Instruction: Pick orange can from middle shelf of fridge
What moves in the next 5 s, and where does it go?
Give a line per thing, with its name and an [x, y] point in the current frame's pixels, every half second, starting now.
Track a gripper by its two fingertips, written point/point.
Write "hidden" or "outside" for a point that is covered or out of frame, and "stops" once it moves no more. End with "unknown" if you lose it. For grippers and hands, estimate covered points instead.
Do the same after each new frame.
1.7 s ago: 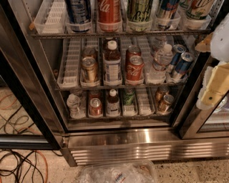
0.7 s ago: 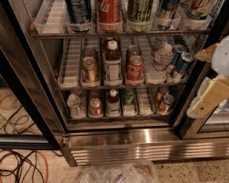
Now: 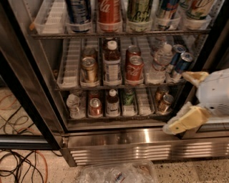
robot gripper: [165, 130]/[182, 74] [162, 124]/[182, 70] [151, 120]/[177, 71] [135, 118]/[170, 74] [123, 114]/[166, 78] [119, 108]/[165, 74] [119, 109]/[166, 80] [116, 116]/[163, 91] [104, 127]/[149, 101] [100, 125]/[146, 101] [97, 123]/[143, 100]

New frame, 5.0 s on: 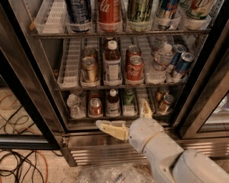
robot gripper: [97, 123]/[143, 100] [76, 119]/[127, 97] [70, 116]/[122, 95] [71, 117]/[122, 97] [72, 117]/[119, 93] [72, 114]/[117, 89] [72, 112]/[119, 88] [73, 111]/[121, 88] [74, 105]/[122, 85] [77, 98]/[121, 83] [81, 95]/[117, 83]

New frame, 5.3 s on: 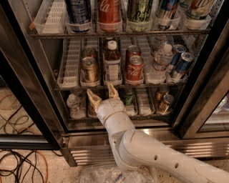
robot gripper: [88, 90]/[109, 83] [86, 91]/[112, 83] [86, 91]/[112, 83] [83, 89]/[110, 80] [81, 87]/[108, 77] [79, 85]/[106, 74] [77, 83]/[103, 71] [76, 78]/[102, 68] [77, 75]/[100, 66] [78, 72]/[99, 66] [78, 70]/[98, 64]

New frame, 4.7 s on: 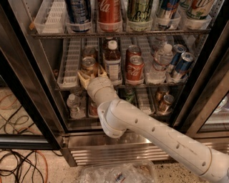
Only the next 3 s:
orange can: [90, 70] [89, 68] [88, 65] [87, 63] [85, 62] [83, 75] [87, 89]
robot gripper: [79, 71]/[99, 65] [78, 70]/[98, 63] [77, 68]/[98, 61] [75, 67]/[97, 59] [73, 67]/[95, 57] [70, 81]/[93, 70] [73, 96]/[97, 83]

